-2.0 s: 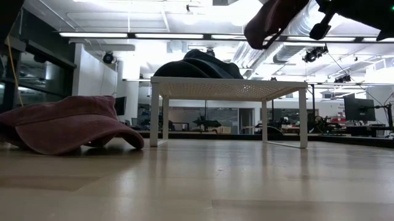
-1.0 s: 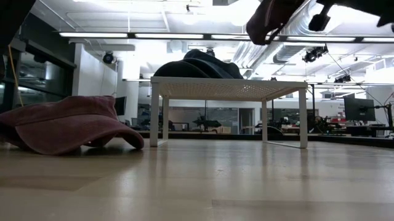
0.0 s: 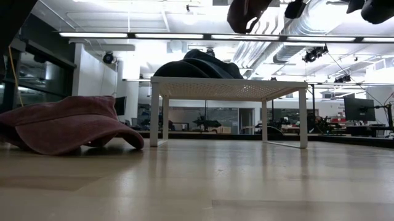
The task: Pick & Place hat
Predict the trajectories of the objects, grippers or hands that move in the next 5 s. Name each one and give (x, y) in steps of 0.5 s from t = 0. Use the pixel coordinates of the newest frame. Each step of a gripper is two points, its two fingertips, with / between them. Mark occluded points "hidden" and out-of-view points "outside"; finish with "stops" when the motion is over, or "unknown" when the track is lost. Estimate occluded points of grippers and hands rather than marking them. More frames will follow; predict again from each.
maroon baseball cap: (252, 3) (255, 5) (258, 7) (259, 10) (253, 12) (247, 14) (248, 22) (248, 35) (246, 49) (248, 55) (251, 60)
robot's left gripper: outside outside outside outside outside outside outside outside (242, 15)/(242, 15) (243, 28)/(243, 29) (249, 37)/(249, 37)
robot's right gripper: outside outside outside outside outside outside outside/(293, 12) (301, 4)/(302, 18) outside/(315, 1) outside outside/(326, 9)

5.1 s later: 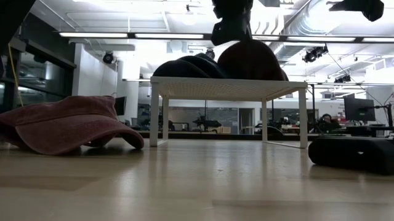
maroon baseball cap: (252, 61) (265, 62) (268, 63) stops
robot's left gripper: (247, 41)/(246, 41) (244, 56)/(244, 58) (241, 53)/(241, 55) (240, 50)/(240, 55) (239, 36)/(238, 45) (216, 16)/(214, 25) (184, 7)/outside (162, 21)/(168, 7) (146, 83)/(160, 84) (143, 107)/(158, 113) (133, 107)/(148, 113)

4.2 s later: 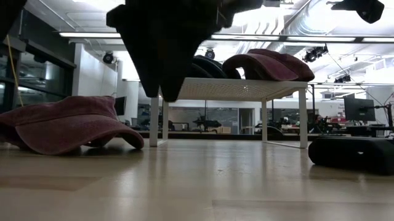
robot's left gripper: (149, 94)/(165, 98) (141, 107)/(156, 114) (133, 102)/(150, 107) (141, 88)/(162, 90) (154, 84)/(173, 85) (157, 78)/(174, 78) (162, 73)/(166, 73) (157, 73)/(163, 72) (151, 74)/(172, 72) (235, 35)/(261, 14) outside

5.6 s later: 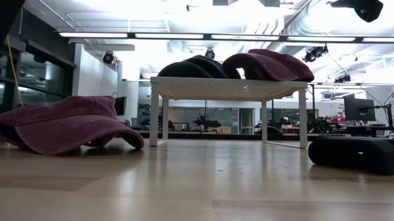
robot's left gripper: outside outside outside outside outside outside outside (107, 44)/(135, 38) (43, 38)/(93, 21) (109, 113)/(152, 95) (146, 119)/(171, 123)
robot's right gripper: outside/(329, 5) outside/(329, 5) outside/(331, 7) outside/(330, 10) outside/(332, 14) outside/(333, 14) (336, 0)/(332, 14) (338, 3)/(334, 17) stops

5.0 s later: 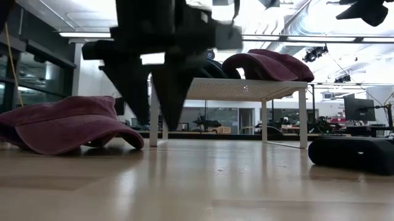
maroon baseball cap: (69, 125) (69, 125) (69, 125) (69, 125) (65, 124) (59, 123) stops
robot's left gripper: (146, 119)/(171, 123) (124, 122)/(146, 130) (116, 105)/(132, 115) (118, 111)/(131, 123) (104, 128)/(111, 145) (103, 138)/(107, 150) (121, 132)/(122, 132) outside outside outside outside
robot's right gripper: (338, 4)/(335, 17) (338, 5)/(335, 18) (336, 8)/(334, 20) (337, 8)/(334, 20) (336, 8)/(334, 20) (336, 9)/(334, 21) (338, 10)/(336, 22) (341, 6)/(336, 19) (344, 8)/(338, 20) (346, 6)/(339, 20) (346, 6)/(340, 20)

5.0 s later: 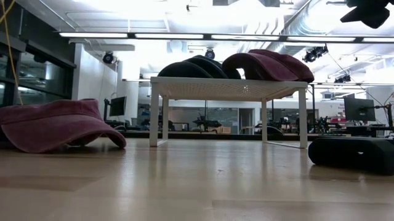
maroon baseball cap: (58, 125) (58, 125) (58, 125) (58, 125) (58, 125) (58, 125) (58, 125) (57, 125) (57, 125) (62, 124) (77, 98)
robot's right gripper: (346, 6)/(340, 20) (349, 8)/(342, 22) outside/(335, 1) outside/(300, 1) outside/(249, 3) (205, 9)/(196, 10) (149, 68)/(143, 51) (105, 132)/(101, 110) (106, 137)/(104, 118) (104, 125)/(103, 121) (128, 67)/(128, 66)

